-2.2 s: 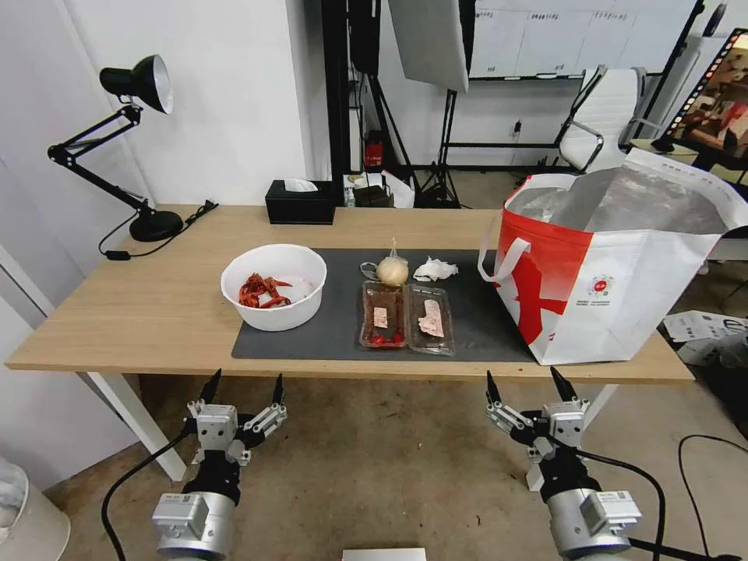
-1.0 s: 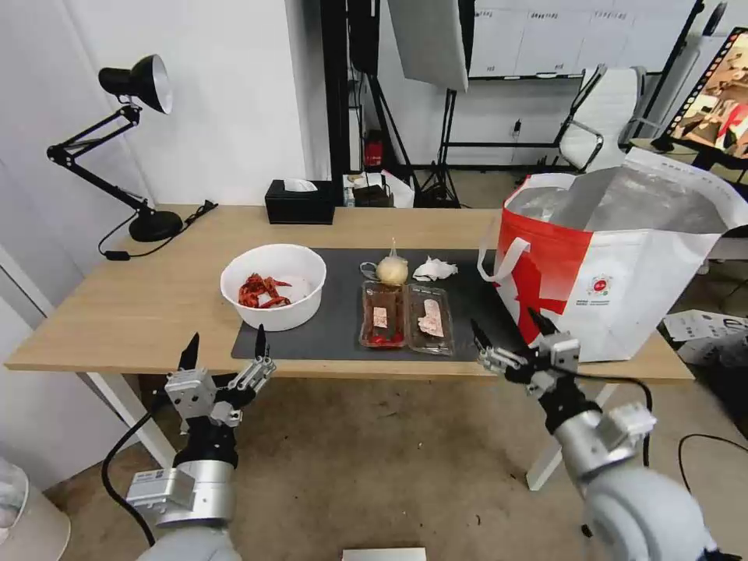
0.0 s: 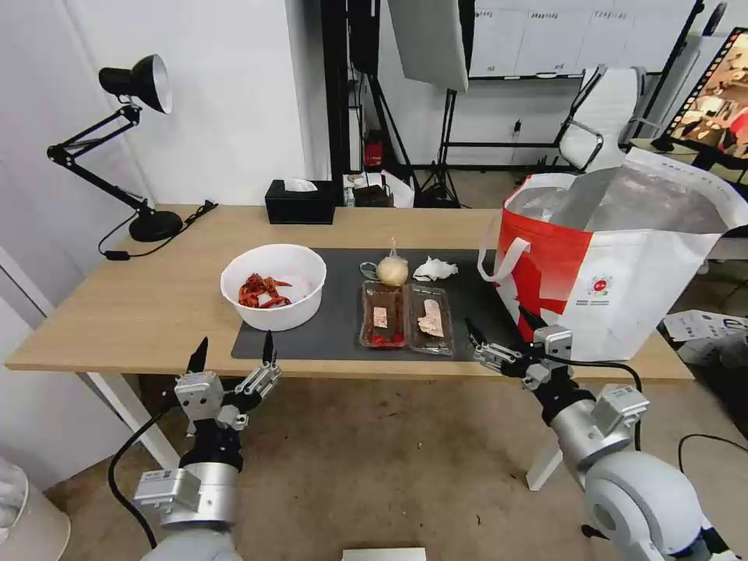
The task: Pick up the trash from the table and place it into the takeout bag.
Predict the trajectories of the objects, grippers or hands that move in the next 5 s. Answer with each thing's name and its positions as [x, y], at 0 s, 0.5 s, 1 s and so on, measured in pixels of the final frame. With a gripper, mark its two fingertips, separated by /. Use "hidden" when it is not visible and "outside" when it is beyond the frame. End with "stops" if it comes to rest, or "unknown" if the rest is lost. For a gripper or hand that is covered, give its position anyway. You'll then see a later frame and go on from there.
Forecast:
clear plastic clamshell food box: [406, 318] [406, 318] [406, 318] [406, 318] [406, 318] [404, 315] [392, 311] [384, 311] stops
robot's left gripper: [204, 342]/[270, 333] [211, 346]/[275, 339] [210, 353]/[274, 346] [200, 359]/[264, 351] [196, 364]/[260, 355] [193, 365]/[258, 356] [192, 366]/[257, 356] [188, 368]/[253, 355] [189, 363]/[254, 351] [212, 368]/[271, 357] [277, 346]/[316, 332]
robot's right gripper: [522, 309]/[468, 320] [487, 344]/[463, 311] [429, 360]/[412, 321] [411, 355]/[395, 316] [407, 354]/[390, 315] [431, 344]/[414, 304] [425, 299]/[398, 272] [396, 320]/[371, 289] [405, 247]/[374, 254] [374, 274]/[368, 281] [379, 284]/[379, 285]

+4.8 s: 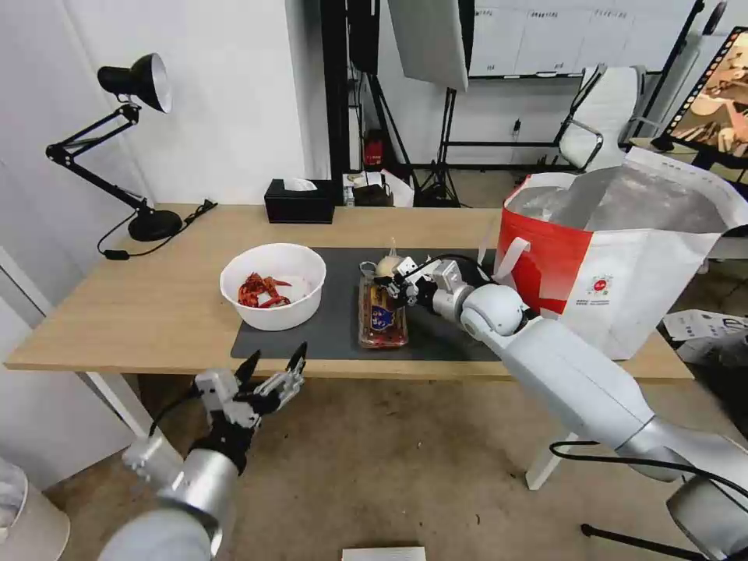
clear plastic clamshell food box: [382, 313] [382, 313] [382, 313] [382, 313] [382, 313] [380, 313] [376, 296] [367, 216] [463, 131] [573, 137] [605, 168]
robot's left gripper: [254, 356]/[303, 347] [300, 339]/[330, 322] [325, 330]/[353, 309] [340, 325]/[369, 304] [353, 323]/[376, 309] [363, 320]/[368, 316] [364, 312]/[364, 312] [337, 233]/[337, 233] [438, 126]/[438, 126] [559, 150]/[560, 150] [577, 171]/[578, 173]
robot's right gripper: [376, 280]/[376, 280] [380, 286]/[380, 286] [379, 284]/[379, 284] [379, 287]/[379, 287] [378, 289]/[378, 289] [378, 290]/[378, 290] [380, 258]/[379, 258] [467, 255]/[442, 260] [491, 353]/[443, 373] [500, 368]/[450, 387] [497, 369]/[447, 389]

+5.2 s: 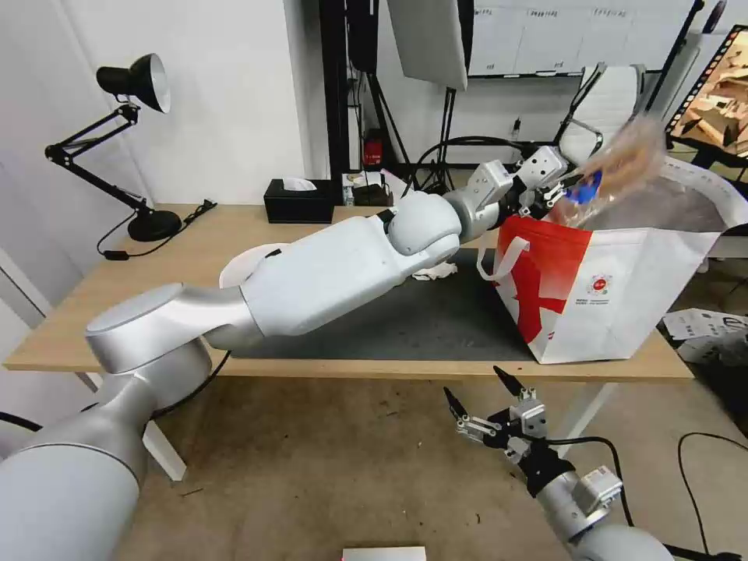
robot's left gripper: [570, 165]/[581, 179] [489, 147]/[532, 179] [287, 272]/[340, 295] [229, 368]/[288, 380] [233, 377]/[292, 387] [238, 381]/[296, 392] [237, 374]/[295, 385] [235, 377]/[293, 386] [236, 383]/[293, 389] stops
robot's right gripper: [497, 369]/[447, 389] [538, 353]/[482, 369] [566, 341]/[503, 354] [584, 366]/[521, 378] [574, 382]/[514, 393] [566, 382]/[507, 396] [512, 355]/[463, 376] [466, 289]/[423, 309] [472, 265]/[426, 266] [466, 261]/[422, 257] [466, 261]/[424, 258]

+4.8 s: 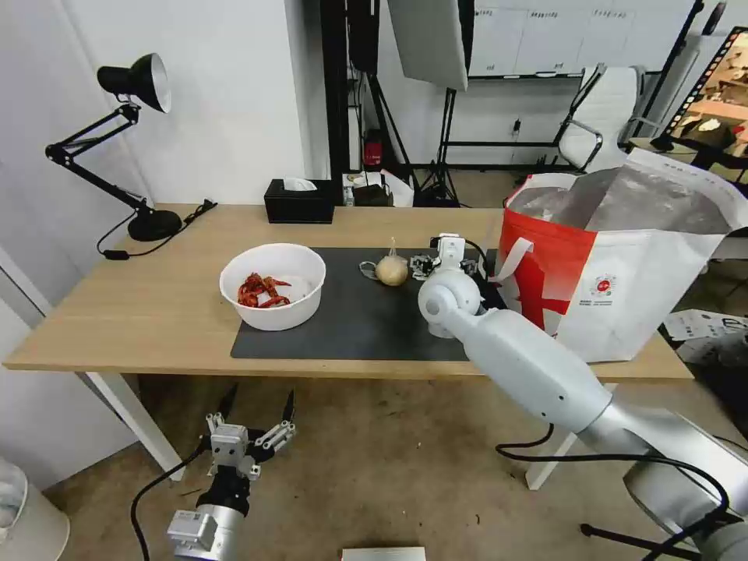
crumpled white tissue: [435, 270] hidden hidden hidden hidden [449, 233] [453, 196] [497, 145] [591, 137] hidden hidden
robot's right gripper: [465, 259]/[422, 255] [463, 265]/[422, 262] [449, 266]/[410, 264] [445, 270]/[419, 267] [434, 272]/[429, 272] [444, 240]/[444, 240] [452, 205]/[452, 205] [493, 146]/[493, 146] [604, 137]/[603, 137] [620, 174]/[613, 173] [628, 180]/[583, 174]

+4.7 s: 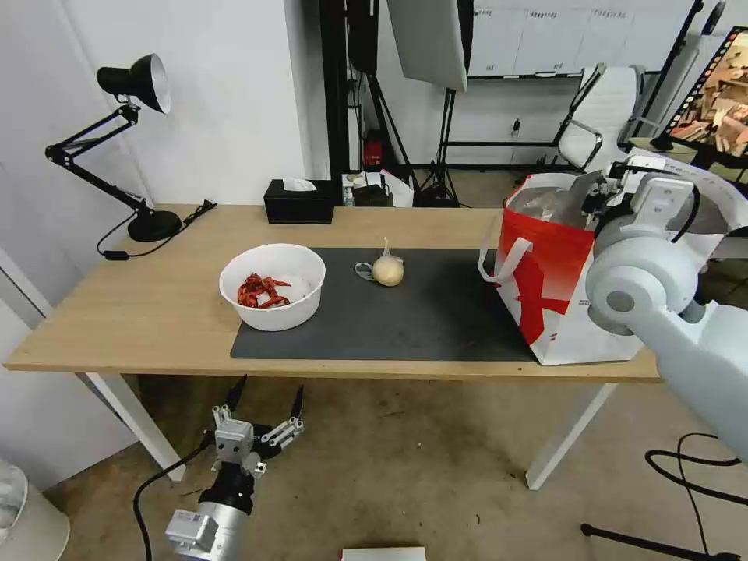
round beige onion-like bundle: [387, 270] [387, 270] [387, 270] [387, 270] [387, 270] [387, 270] [387, 270] [387, 270] [387, 270] [391, 267] [445, 210]
robot's left gripper: [243, 378]/[302, 388] [241, 373]/[301, 383] [221, 369]/[286, 376] [225, 375]/[289, 381] [230, 382]/[292, 388] [242, 378]/[301, 387] [236, 381]/[296, 388] stops
robot's right gripper: [624, 182]/[600, 178] [587, 171]/[536, 163] [506, 256]/[456, 274] [518, 364]/[469, 381] [512, 369]/[463, 384] [492, 315]/[446, 330] [436, 254]/[395, 264] [407, 249]/[369, 259] [406, 259]/[370, 267] [399, 263]/[384, 267] [412, 232]/[410, 233]

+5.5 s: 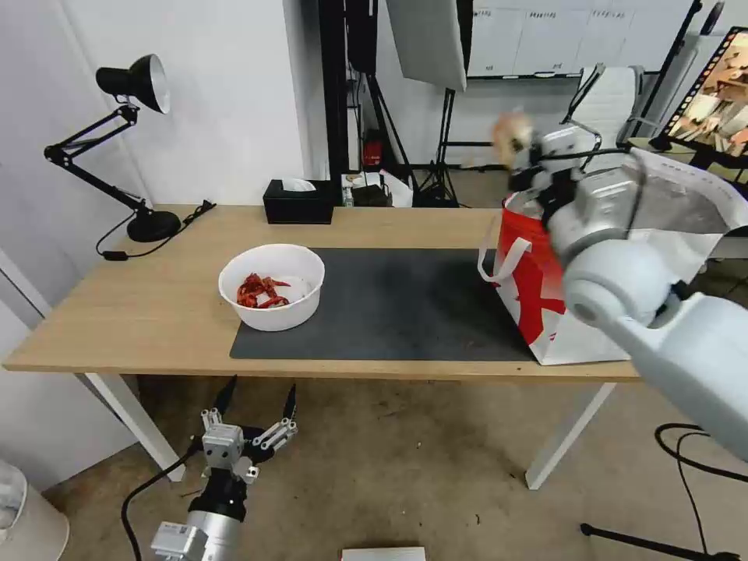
round beige onion-like bundle: [512, 139] [603, 172] [602, 187] hidden hidden hidden hidden hidden hidden hidden hidden
robot's left gripper: [233, 380]/[294, 387] [235, 380]/[297, 388] [236, 378]/[297, 387] [235, 376]/[298, 385] [230, 371]/[295, 380] [211, 369]/[280, 374] [221, 365]/[286, 372] [226, 365]/[290, 372] [226, 365]/[290, 372] [221, 353]/[285, 358] [194, 284]/[252, 283]
robot's right gripper: [517, 128]/[514, 129] [613, 169]/[610, 168] [621, 177]/[606, 175] [639, 181]/[587, 172] [616, 167]/[552, 159] [535, 234]/[482, 241] [537, 342]/[484, 354] [532, 370]/[480, 377] stops

